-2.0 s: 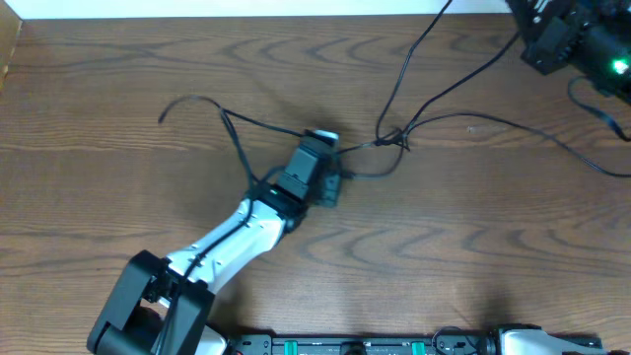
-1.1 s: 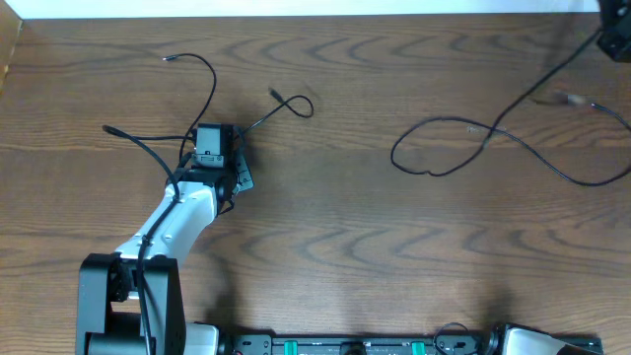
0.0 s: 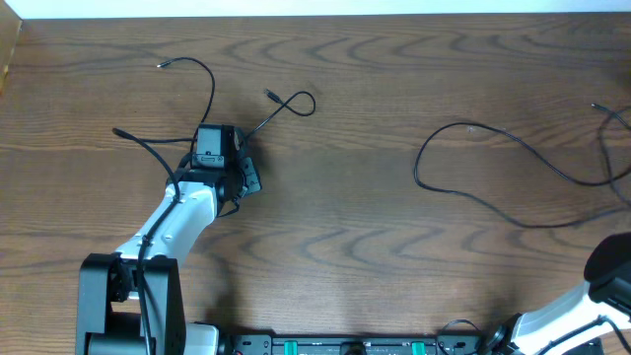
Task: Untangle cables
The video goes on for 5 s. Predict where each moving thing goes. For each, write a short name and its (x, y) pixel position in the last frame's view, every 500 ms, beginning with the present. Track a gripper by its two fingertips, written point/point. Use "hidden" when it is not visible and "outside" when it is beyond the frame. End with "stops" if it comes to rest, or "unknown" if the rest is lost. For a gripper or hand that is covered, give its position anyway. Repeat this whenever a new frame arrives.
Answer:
long black cable: (548, 172) (551, 173) (551, 173) (551, 173) (557, 167) (576, 159) (611, 151) (623, 185) (617, 175) (608, 164) (589, 167)
robot's left gripper: (245, 178)/(246, 177) (244, 178)/(246, 177) (228, 183)/(263, 172) stops
robot's right gripper: outside (593, 83)/outside (469, 110)/(512, 123) (393, 155)/(432, 159) (405, 164)/(405, 164) (537, 81)/(537, 81) outside outside outside (629, 129)/outside (531, 103)/(561, 98)

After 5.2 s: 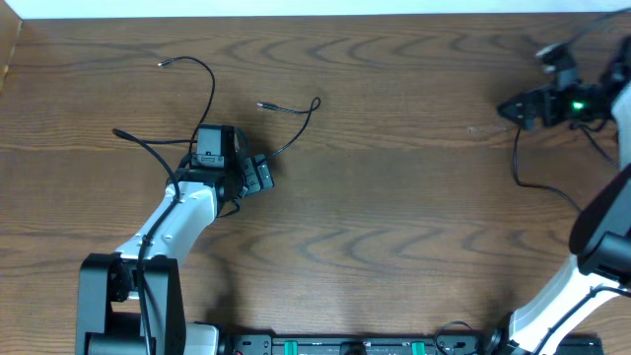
long black cable: (582, 168) (580, 170) (586, 187) (597, 200) (601, 205) stops
robot's right gripper: (499, 109)/(530, 97) (467, 128)/(500, 115) (473, 162)/(511, 158) (525, 164)/(569, 174) (550, 160)/(589, 182) (503, 154)/(536, 165) (448, 159)/(482, 162) (368, 138)/(401, 146) (296, 125)/(320, 139) (279, 122)/(297, 144) (282, 124)/(282, 124)

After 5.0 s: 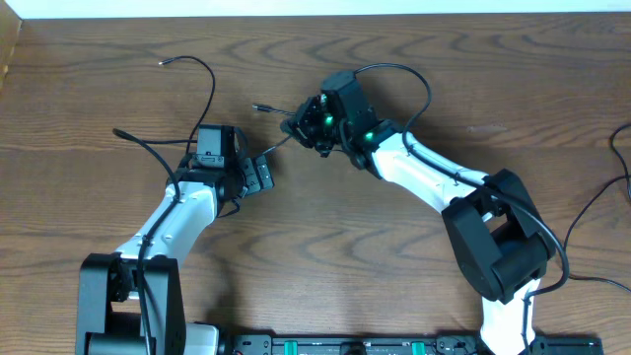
short black cable: (238, 125) (336, 103) (434, 81) (532, 59) (554, 68) (553, 75) (545, 83) (540, 90) stops
robot's right gripper: (282, 124)/(282, 124) (295, 110)/(295, 110) (389, 63)/(389, 63) outside outside (540, 51)/(547, 50) (501, 77)/(549, 65) (526, 32)/(588, 16) (454, 96)/(510, 81) (442, 119)/(496, 111) (442, 118)/(496, 111)

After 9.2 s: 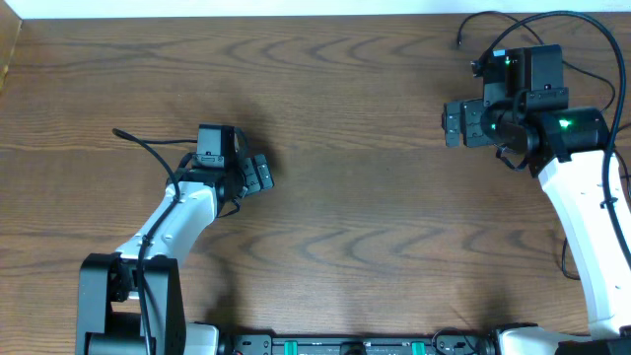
robot's left gripper: (226, 185)/(266, 172) (226, 185)/(266, 172) (226, 185)/(266, 172) (226, 185)/(266, 172) (221, 169)/(262, 156) (208, 166)/(252, 156) (197, 158)/(246, 157) (191, 175)/(243, 178) (190, 188)/(241, 191) (189, 200)/(241, 202) (187, 199)/(239, 201)

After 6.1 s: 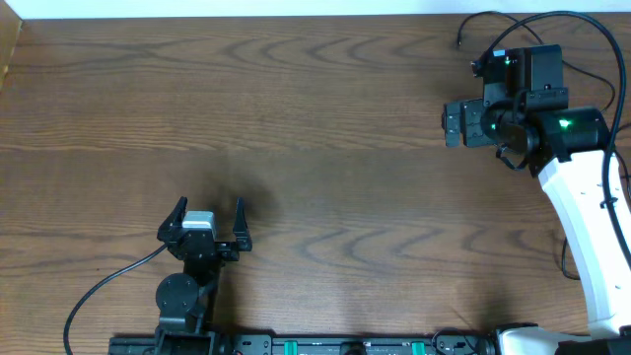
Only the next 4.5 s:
robot's right gripper: (442, 119)/(496, 111) (442, 119)/(496, 111) (442, 119)/(496, 111) (450, 120)/(505, 112) (461, 112)/(521, 103) (463, 97)/(526, 88) (455, 146)/(509, 141) (454, 184)/(505, 179) (456, 201)/(506, 199) (459, 200)/(511, 197)

